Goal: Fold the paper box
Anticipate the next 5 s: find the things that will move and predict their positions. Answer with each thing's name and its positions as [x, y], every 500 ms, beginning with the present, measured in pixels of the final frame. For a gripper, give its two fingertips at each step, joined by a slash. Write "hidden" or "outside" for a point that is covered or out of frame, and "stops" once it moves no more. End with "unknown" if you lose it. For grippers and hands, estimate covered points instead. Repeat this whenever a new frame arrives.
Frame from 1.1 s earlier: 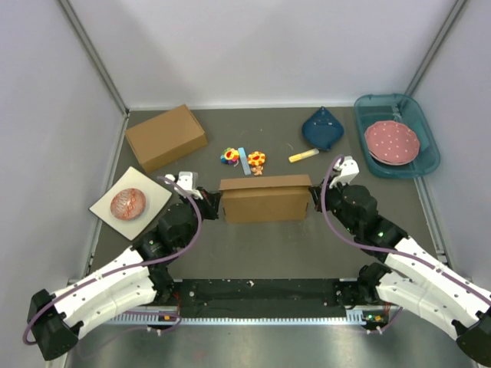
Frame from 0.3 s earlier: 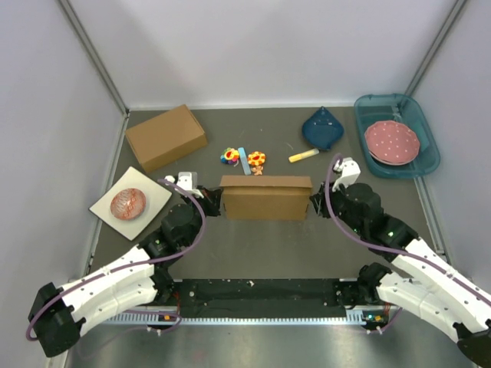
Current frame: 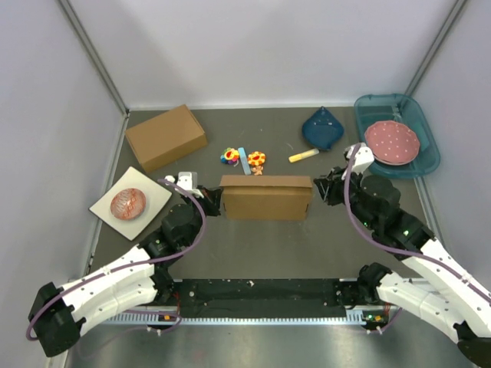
brown cardboard box: [266, 198] [266, 198] [266, 199] [266, 199] [266, 199] [266, 199] [267, 199] [267, 200] [268, 205] [268, 216] [269, 218]
robot's left gripper: [222, 189]/[222, 189] [221, 189]/[223, 189] [211, 194]/[218, 195] [211, 175]/[212, 175] [229, 184]/[229, 184] [225, 171]/[225, 171] [235, 188]/[235, 188] [234, 188]/[234, 188] [235, 209]/[235, 209] [217, 214]/[225, 218] [214, 229]/[231, 229]
robot's right gripper: [315, 178]/[320, 177] [306, 184]/[307, 184] [305, 182]/[306, 182] [305, 181]/[306, 181] [305, 181]/[306, 181] [305, 181]/[306, 181] [306, 179]/[307, 179] [305, 187]/[306, 187] [304, 202]/[304, 202] [303, 219]/[313, 214] [301, 222]/[319, 221]

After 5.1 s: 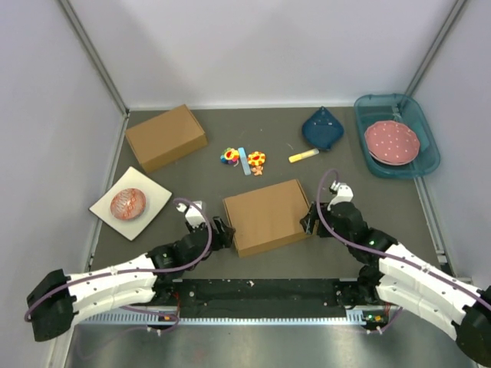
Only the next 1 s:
brown cardboard box: [269, 218] [266, 212] [265, 209]
robot's left gripper: [216, 230]/[233, 229] [210, 216]/[223, 211] [217, 202]/[231, 198]
robot's right gripper: [302, 220]/[320, 220] [294, 216]/[309, 216] [292, 213]/[306, 214]

